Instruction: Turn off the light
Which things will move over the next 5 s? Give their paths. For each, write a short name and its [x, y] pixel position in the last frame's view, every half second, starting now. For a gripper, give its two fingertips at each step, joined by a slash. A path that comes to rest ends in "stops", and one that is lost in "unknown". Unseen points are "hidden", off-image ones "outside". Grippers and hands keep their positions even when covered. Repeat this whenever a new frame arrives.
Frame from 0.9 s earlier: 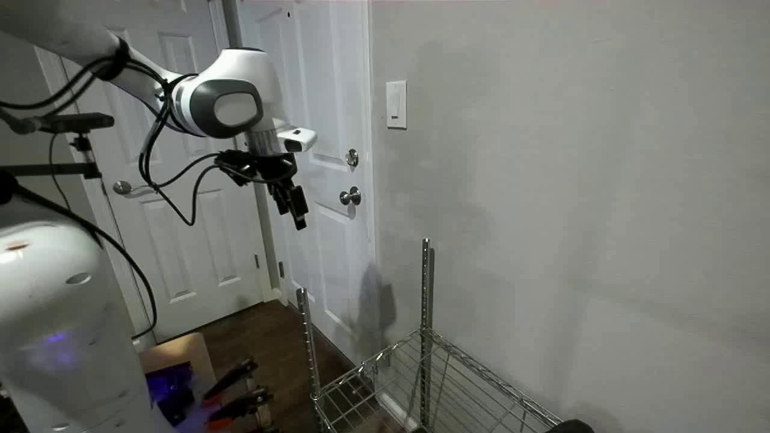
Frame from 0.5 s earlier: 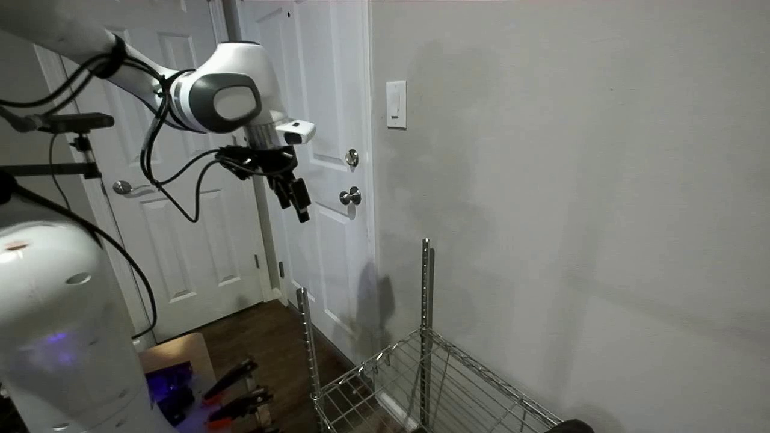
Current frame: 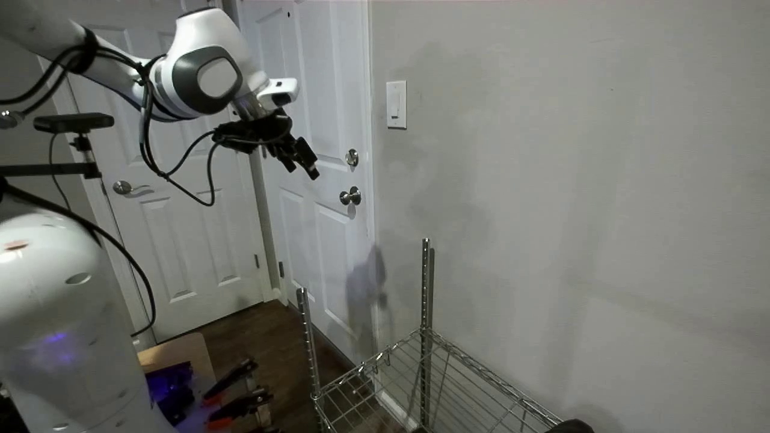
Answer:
gripper: [315, 177]/[294, 171] [313, 155]/[292, 150] [318, 155]/[296, 150] [333, 147]/[319, 147] [345, 132]/[342, 132] [362, 123]/[362, 123] [376, 118]/[376, 118] stops

